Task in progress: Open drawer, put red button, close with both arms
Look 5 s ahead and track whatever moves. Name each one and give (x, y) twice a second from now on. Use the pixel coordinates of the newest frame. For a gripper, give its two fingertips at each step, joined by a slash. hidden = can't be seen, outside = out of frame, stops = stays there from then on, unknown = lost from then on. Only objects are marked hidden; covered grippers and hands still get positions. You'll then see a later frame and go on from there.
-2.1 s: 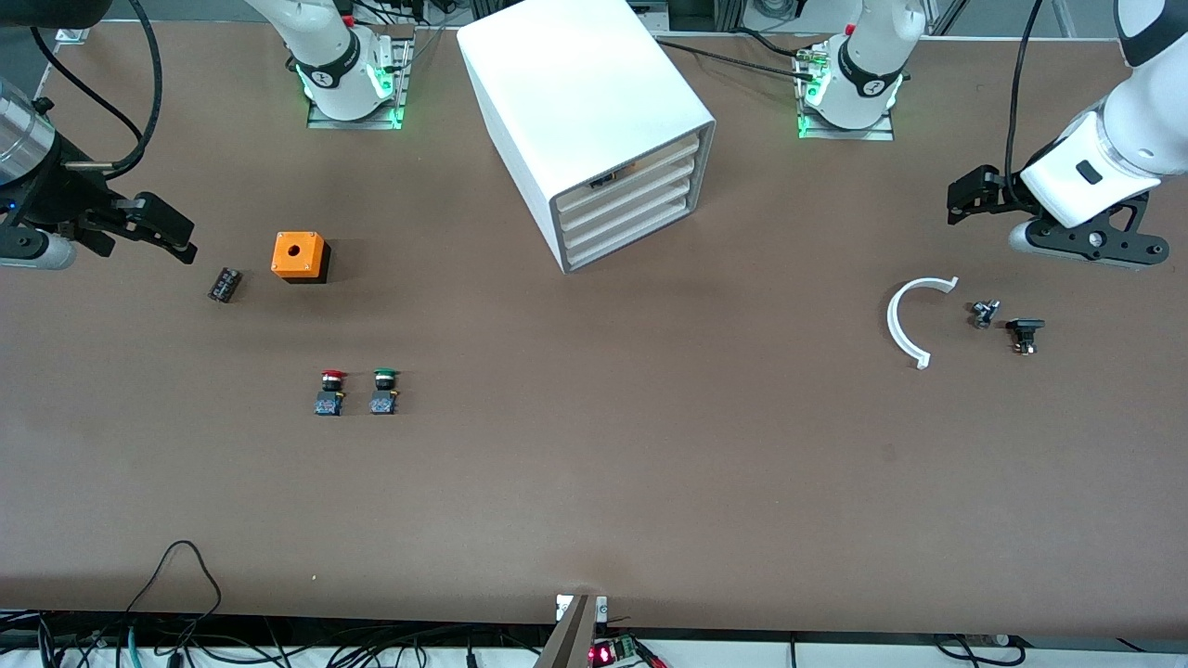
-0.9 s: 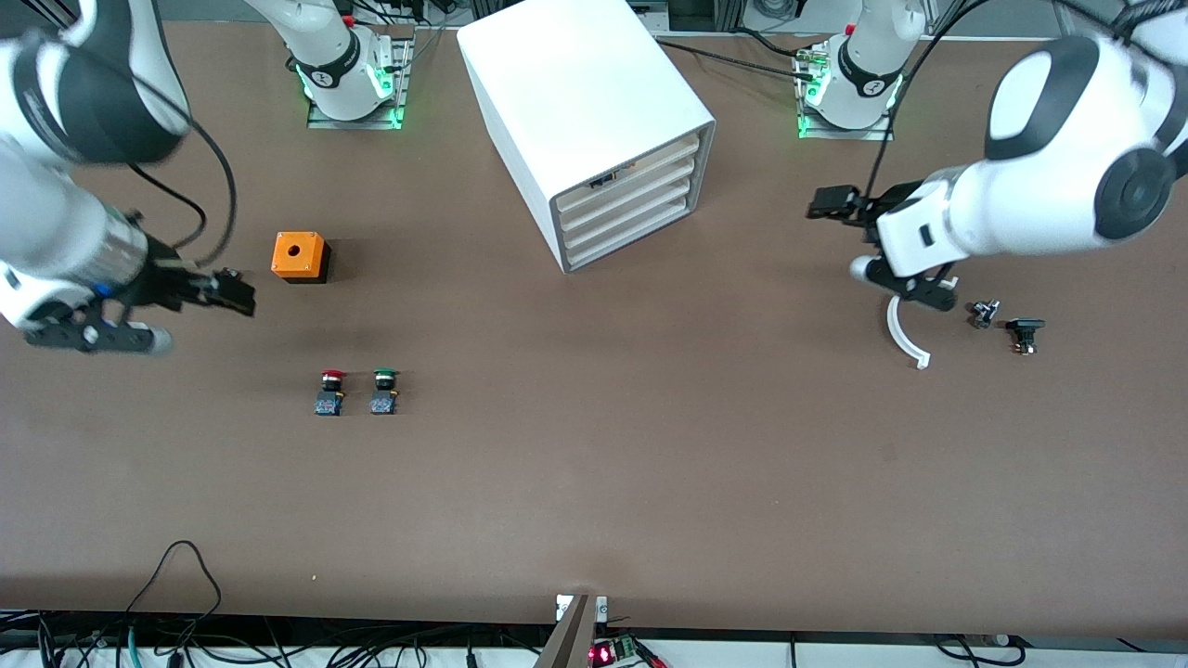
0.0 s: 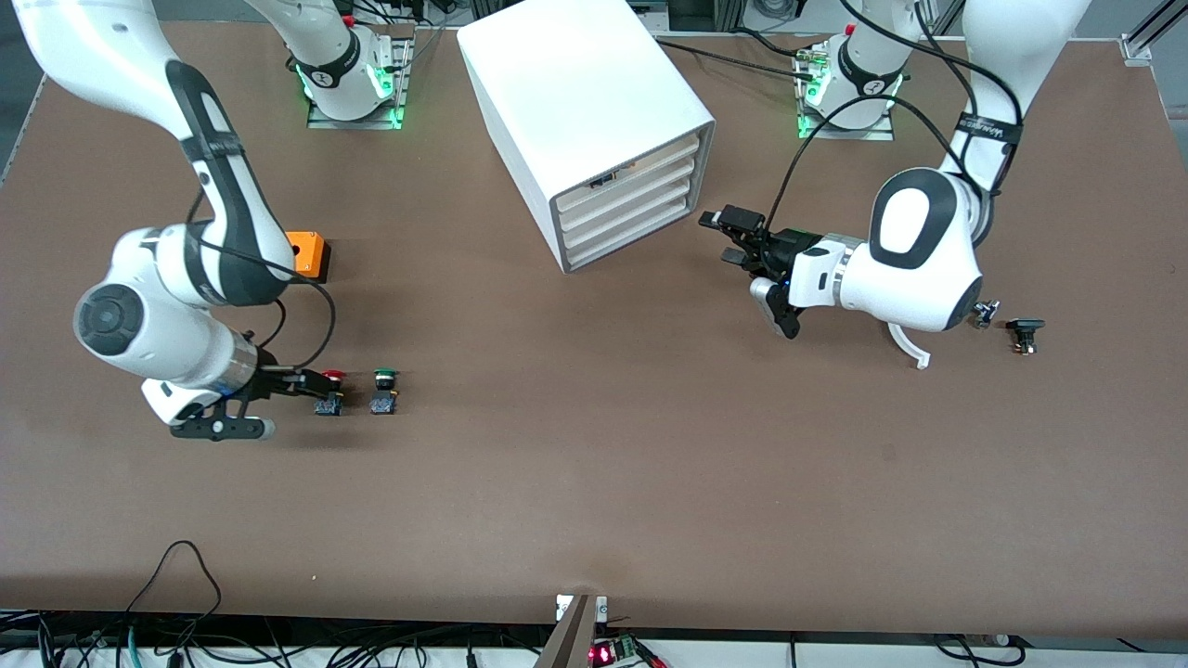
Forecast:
red push button: (330, 392) (330, 392) (330, 392) (326, 393) (320, 388) (314, 381) (358, 380) (451, 359) (547, 329) (631, 289) (654, 289)
white drawer: (605, 141) (605, 141) (605, 141) (605, 141) (607, 145) (609, 150) (628, 188) (654, 230) stops
robot's left gripper: (701, 220)/(721, 253) (684, 212)/(691, 239) (666, 185)/(668, 209) (653, 178)/(653, 193) (645, 173)/(645, 185) (646, 181)/(646, 183) (670, 221)/(670, 223) (700, 260)/(700, 262) (710, 276)/(711, 287) (757, 256)/(780, 281) (808, 268)/(856, 283)
robot's right gripper: (268, 393)/(321, 394) (294, 403)/(342, 404) (301, 408)/(344, 408) (311, 410)/(332, 410) (301, 411)/(323, 411) (289, 402)/(313, 406) (328, 405)/(353, 413) (422, 378)/(445, 391) (516, 341)/(536, 357) (605, 294)/(621, 312) (642, 288)/(655, 306)

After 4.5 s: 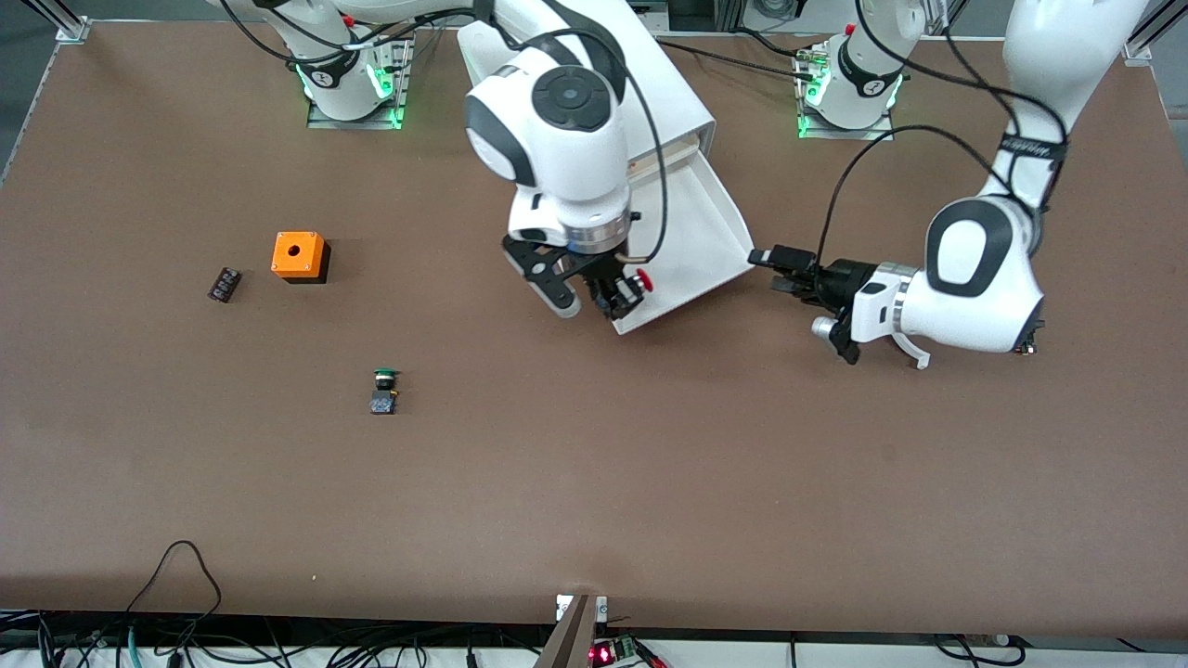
red push button: (629, 289) (652, 289) (675, 289) (674, 289) (674, 289) (672, 287) (669, 285) (665, 276) hidden hidden hidden
white drawer: (657, 238) (657, 238) (657, 238) (657, 238) (657, 238) (656, 235) (654, 233) (642, 213) (613, 159) (605, 141) (605, 141)
robot's left gripper: (752, 257)/(773, 282) (808, 268)/(854, 284) (795, 266)/(851, 268) (824, 246)/(886, 247) (808, 297)/(866, 287) (714, 333)/(761, 313) (690, 326)/(734, 306) (662, 293)/(707, 273) (626, 238)/(673, 222) (614, 220)/(661, 205) (615, 228)/(663, 212)
robot's right gripper: (600, 297)/(616, 314) (640, 288)/(653, 306) (654, 285)/(666, 305) (640, 285)/(665, 329) (548, 336)/(584, 379) (436, 367)/(484, 398) (365, 376)/(415, 395) (288, 363)/(340, 373) (216, 335)/(278, 341) (165, 292)/(234, 296) (150, 273)/(223, 276)

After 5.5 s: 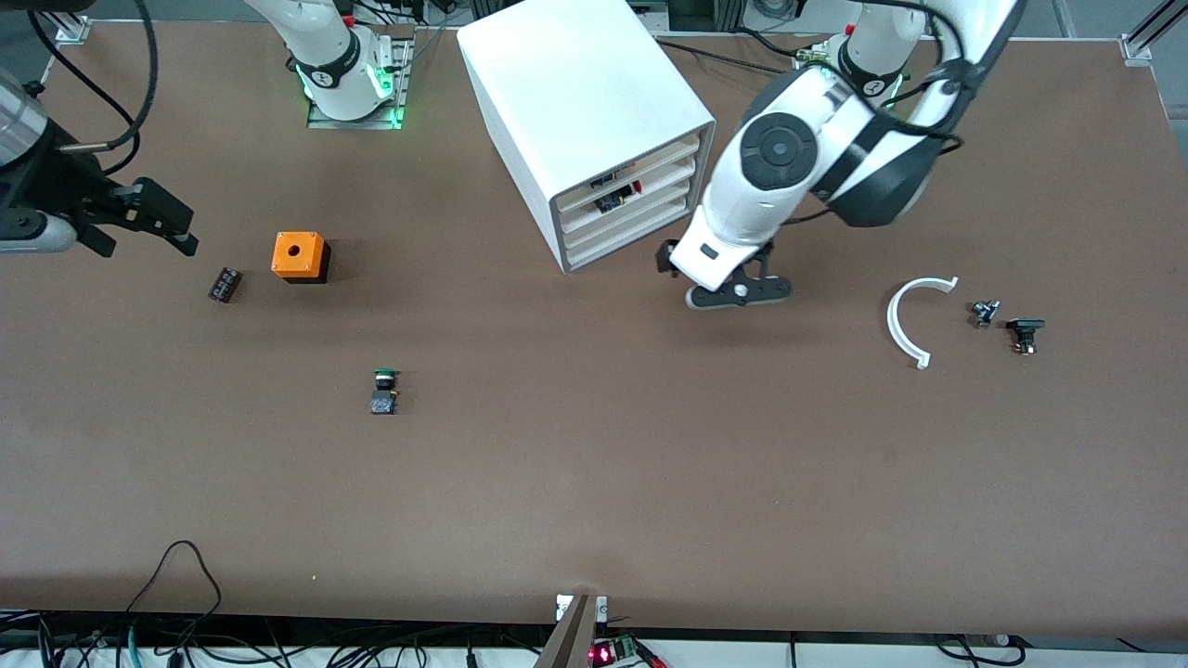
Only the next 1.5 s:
robot's left gripper: (674, 270)/(731, 264) (806, 299)/(872, 310) (936, 276)/(1005, 288) (970, 250)/(1043, 259)

